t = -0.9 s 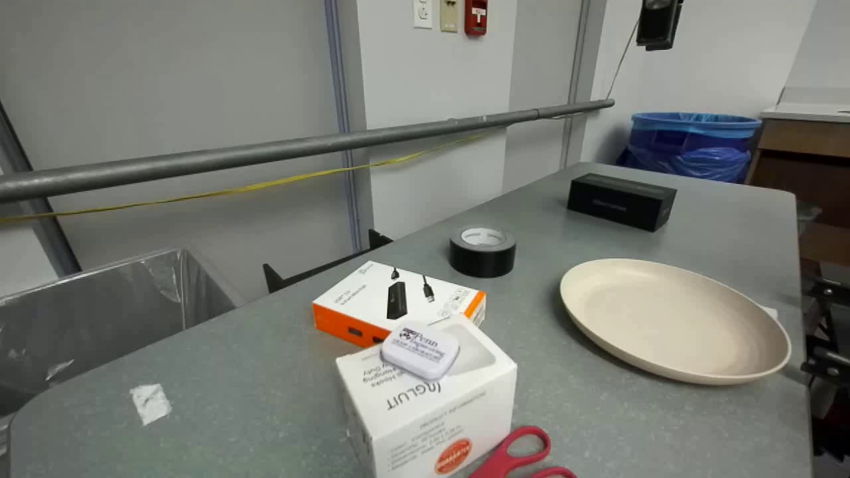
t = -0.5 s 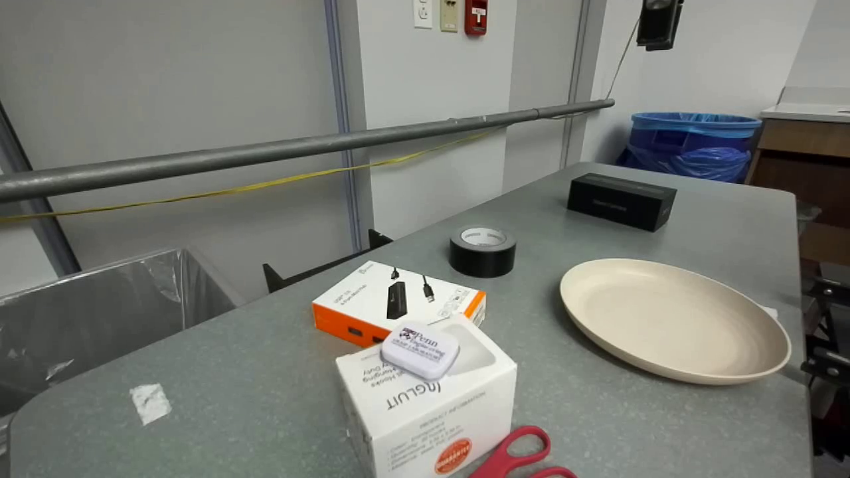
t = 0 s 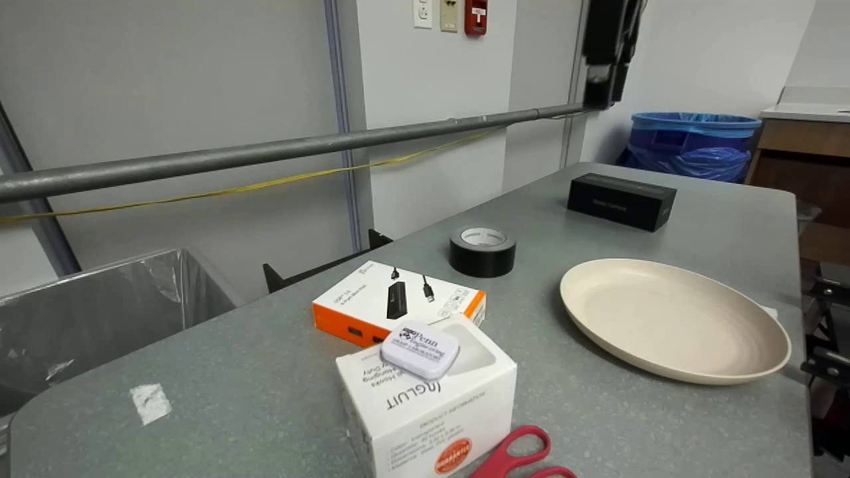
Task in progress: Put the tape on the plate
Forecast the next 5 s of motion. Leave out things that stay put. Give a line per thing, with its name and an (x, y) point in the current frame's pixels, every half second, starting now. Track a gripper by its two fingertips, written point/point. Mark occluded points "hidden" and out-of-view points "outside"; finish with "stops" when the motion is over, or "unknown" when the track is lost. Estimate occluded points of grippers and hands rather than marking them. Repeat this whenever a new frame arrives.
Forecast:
black tape roll: (482, 251) (482, 251) (482, 251) (482, 251) (482, 251) (482, 251) (480, 250) (491, 229) (529, 216) (613, 253) (654, 287)
gripper: (606, 102)/(592, 111) (551, 188)/(527, 208) (551, 189)/(527, 208) (531, 201)/(504, 220) (506, 225)/(475, 245) (489, 243)/(458, 263) (469, 257)/(455, 265) (469, 241)/(460, 246) (510, 216)/(503, 222) (614, 278)/(615, 290) (658, 306)/(662, 320)

